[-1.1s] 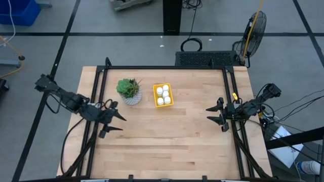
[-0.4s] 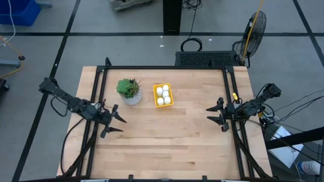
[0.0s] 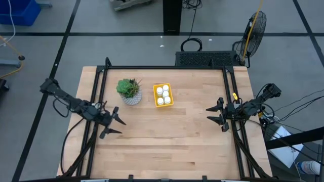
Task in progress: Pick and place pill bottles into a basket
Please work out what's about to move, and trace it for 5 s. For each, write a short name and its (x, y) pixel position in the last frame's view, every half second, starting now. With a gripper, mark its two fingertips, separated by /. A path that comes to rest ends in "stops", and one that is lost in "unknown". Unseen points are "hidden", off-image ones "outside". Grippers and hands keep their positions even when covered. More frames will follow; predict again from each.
robot's left gripper: (126, 125)/(123, 133) (123, 125)/(118, 133) (121, 124)/(116, 132) (122, 122)/(118, 130) stops

